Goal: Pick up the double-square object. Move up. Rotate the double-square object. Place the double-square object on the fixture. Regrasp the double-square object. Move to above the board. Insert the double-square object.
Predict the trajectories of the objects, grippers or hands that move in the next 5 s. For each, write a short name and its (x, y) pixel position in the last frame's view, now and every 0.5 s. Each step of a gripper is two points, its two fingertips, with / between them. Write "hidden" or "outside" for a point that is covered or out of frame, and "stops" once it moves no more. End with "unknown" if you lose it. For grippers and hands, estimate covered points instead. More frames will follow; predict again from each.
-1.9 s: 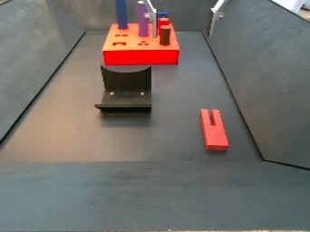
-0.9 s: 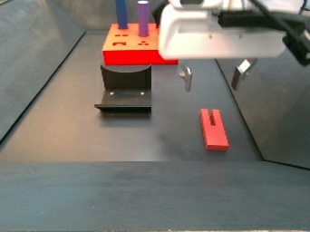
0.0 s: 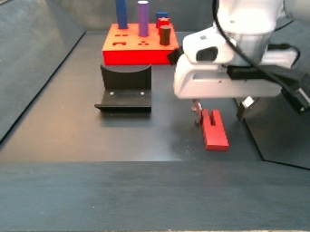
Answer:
red slotted double-square block: (214, 129) (218, 130) (221, 131) (220, 123) (215, 109) (208, 93) (200, 86) (193, 85) (188, 82) (186, 79) (185, 76)
gripper: (200, 120)/(236, 119) (206, 121)/(229, 121) (209, 121)/(225, 120) (205, 120)/(221, 120) (207, 109)/(224, 109) (193, 84)/(210, 85) (190, 76)/(208, 78) (191, 75)/(208, 80) (192, 74)/(207, 81) (195, 73)/(204, 82) (198, 73)/(201, 82)

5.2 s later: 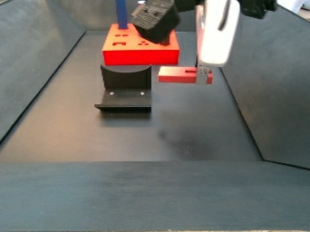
red slotted double-square block: (185, 75) (186, 73) (190, 72) (194, 71) (197, 73) (199, 79) (196, 93) (192, 103) stops
gripper: (199, 73)/(200, 82) (202, 73)/(197, 81) (205, 74)/(194, 80) (207, 76)/(192, 79) (208, 77)/(190, 77) (208, 84)/(190, 84) (204, 102)/(188, 102) (210, 111)/(176, 111) (214, 96)/(177, 95) (220, 74)/(180, 73) (217, 73)/(183, 80)

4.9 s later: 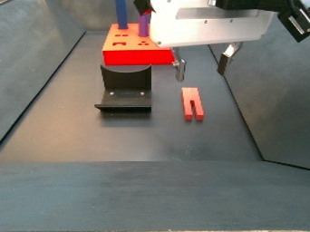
gripper: (218, 74)/(182, 79) (213, 71)/(187, 83) (207, 69)/(193, 86) (200, 68)/(201, 88) (194, 67)/(208, 88) (188, 68)/(215, 87) (184, 70)/(219, 84) (181, 73)/(221, 81) (180, 76)/(221, 78) (180, 84)/(219, 86) (178, 102)/(214, 103)

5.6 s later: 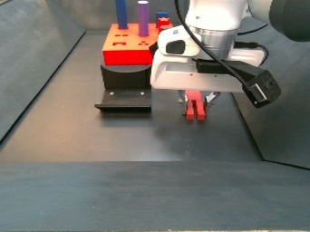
red slotted double-square block: (195, 103) (196, 90) (199, 72) (204, 49) (203, 28) (178, 25) (160, 24) (144, 22) (133, 19) (123, 22) (125, 41)
gripper: (186, 112)/(201, 112) (188, 97)/(205, 98) (190, 82)/(207, 83) (194, 57)/(213, 59) (190, 35)/(210, 37) (168, 32)/(186, 33) (150, 30)/(167, 31) (135, 27)/(153, 28) (122, 31)/(142, 31) (113, 30)/(133, 29) (117, 53)/(135, 53)

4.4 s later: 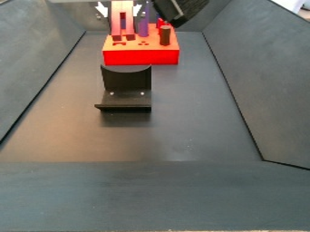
red slotted double-square block: (123, 18) (125, 37) (126, 65) (126, 82) stops
gripper: (113, 30)/(133, 30) (116, 48)/(135, 48) (118, 77)/(135, 77) (117, 95)/(133, 95) (105, 89)/(141, 89) (101, 66)/(140, 65) (99, 39)/(139, 37) (102, 8)/(142, 4) (102, 10)/(142, 5) stops

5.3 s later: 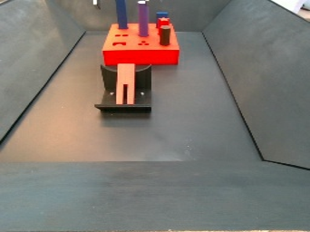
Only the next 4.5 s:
red slotted double-square block: (125, 84) (125, 84) (125, 84) (125, 84) (125, 84) (124, 77) (121, 64) (124, 43) (126, 21) (129, 0)
gripper: (102, 7)/(145, 5) (101, 8)/(145, 4) (108, 39)/(147, 35) (110, 64)/(146, 61) (110, 78)/(145, 76) (117, 78)/(138, 77) (115, 58)/(131, 58) (109, 25)/(127, 25) outside outside

